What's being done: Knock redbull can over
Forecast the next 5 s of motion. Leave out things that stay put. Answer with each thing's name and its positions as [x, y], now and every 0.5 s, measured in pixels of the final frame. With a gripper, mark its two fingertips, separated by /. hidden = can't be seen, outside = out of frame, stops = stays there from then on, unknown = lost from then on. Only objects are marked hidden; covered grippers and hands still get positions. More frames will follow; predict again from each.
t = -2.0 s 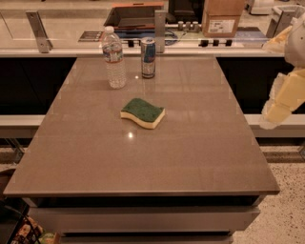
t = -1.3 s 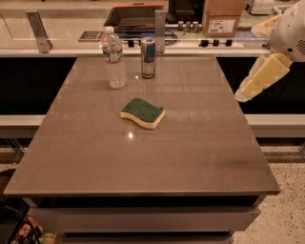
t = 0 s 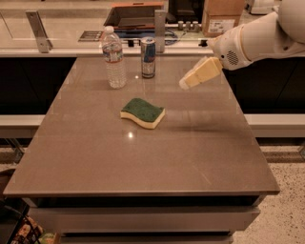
robot gripper with yellow fingers: [182, 85]/[208, 42] [180, 83]/[206, 40] [175, 76]/[201, 36] [167, 71]/[192, 33] [156, 69]/[180, 34] [148, 69]/[171, 37] [145, 68]/[168, 39] [142, 68]/[165, 42] [140, 63]/[158, 44] [140, 58]/[152, 46] [140, 57]/[149, 47]

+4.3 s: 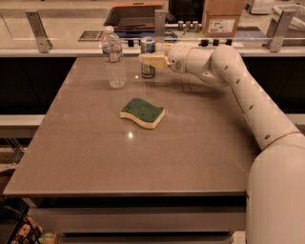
blue and silver Red Bull can: [148, 58] [146, 58] [145, 58] [147, 57] [152, 56] [158, 55] [163, 54] [166, 56] [166, 60] [163, 66] [161, 72]
robot gripper with yellow fingers: [140, 58]/[152, 46] [140, 57]/[150, 47] [139, 57]/[148, 47] [141, 56]/[149, 46] [147, 54]/[154, 45] [152, 53]/[159, 43] [156, 53]/[163, 44] [157, 55]/[163, 46] [156, 61]/[161, 52] [153, 69]/[158, 60] [150, 78]/[155, 68]

